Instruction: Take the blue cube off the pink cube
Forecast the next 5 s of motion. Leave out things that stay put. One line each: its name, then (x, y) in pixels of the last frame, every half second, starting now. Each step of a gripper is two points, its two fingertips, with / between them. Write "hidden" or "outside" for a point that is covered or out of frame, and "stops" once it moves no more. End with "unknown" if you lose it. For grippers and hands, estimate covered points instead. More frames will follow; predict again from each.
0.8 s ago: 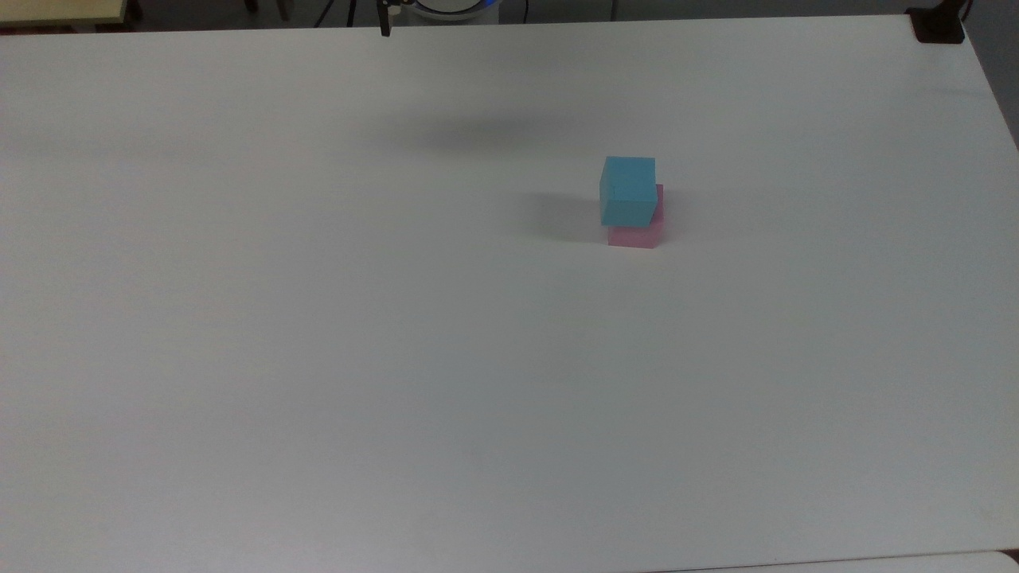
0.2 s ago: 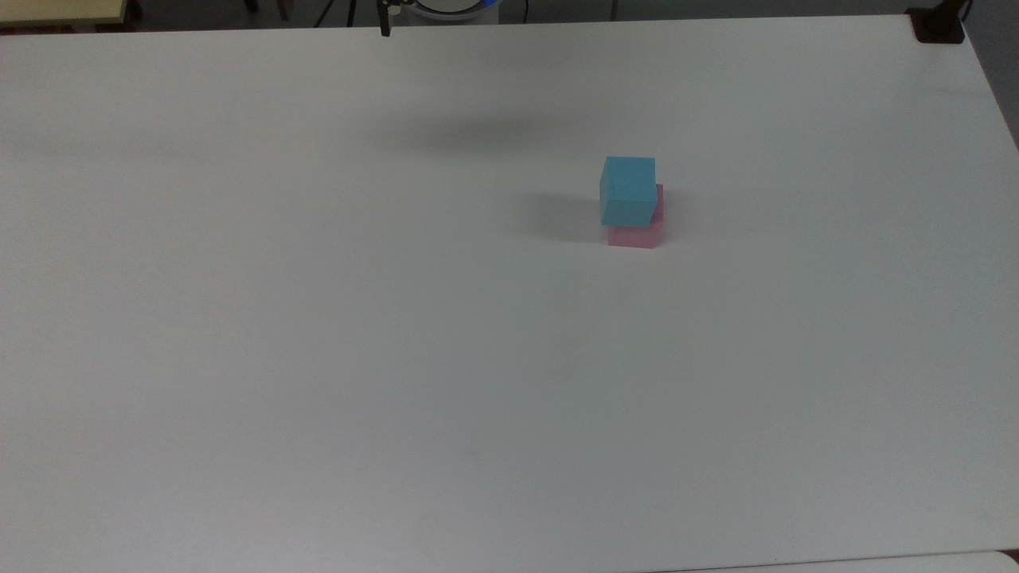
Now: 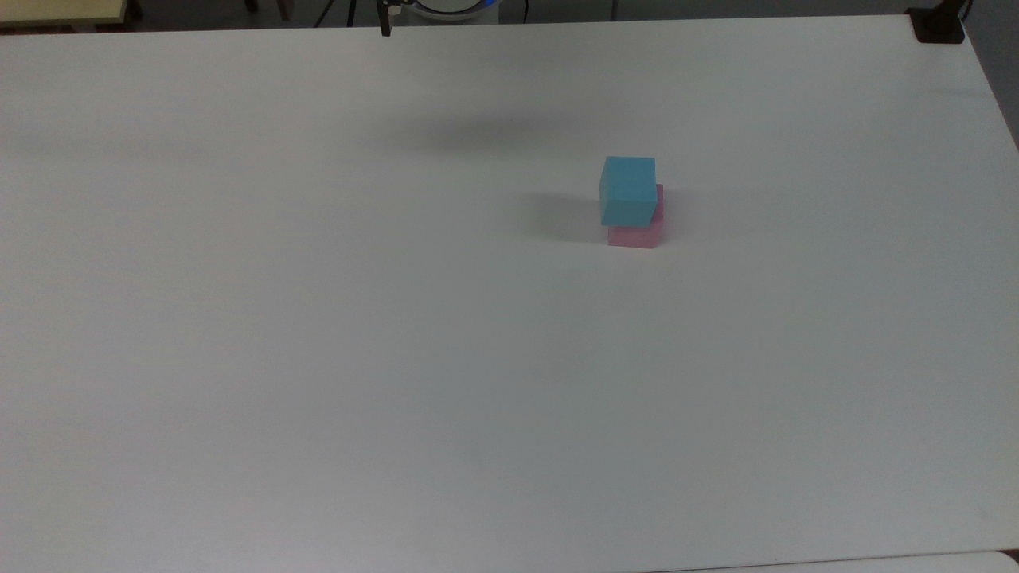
blue cube: (629, 191) (629, 191) (629, 191) (629, 191) (629, 191) (629, 191) (629, 191) (629, 191) (630, 191) (640, 189) (597, 148)
black two-finger gripper: (285, 19)/(385, 33) (287, 19)/(387, 33) (301, 22)/(401, 36) (351, 34)/(450, 41) (448, 67)/(542, 67) (541, 117)/(628, 113) (587, 161)/(668, 159) (593, 182)/(671, 183) (600, 189)/(664, 190) (615, 187)/(668, 184) (574, 145)/(627, 139)

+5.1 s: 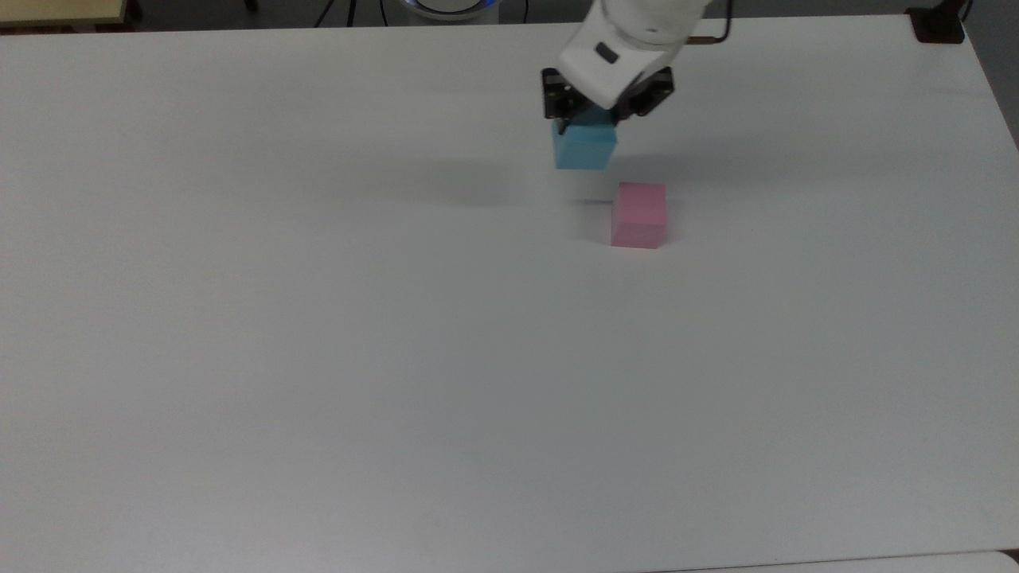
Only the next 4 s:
blue cube: (584, 137) (463, 140) (326, 155) (270, 183) (275, 203) stops
black two-finger gripper: (560, 134)/(615, 127) (437, 140)/(488, 133) (298, 150)/(352, 151) (241, 175)/(296, 181) (247, 195)/(299, 200) (228, 196)/(306, 202) (221, 143)/(302, 155) (248, 60)/(337, 72) (264, 8)/(358, 21)

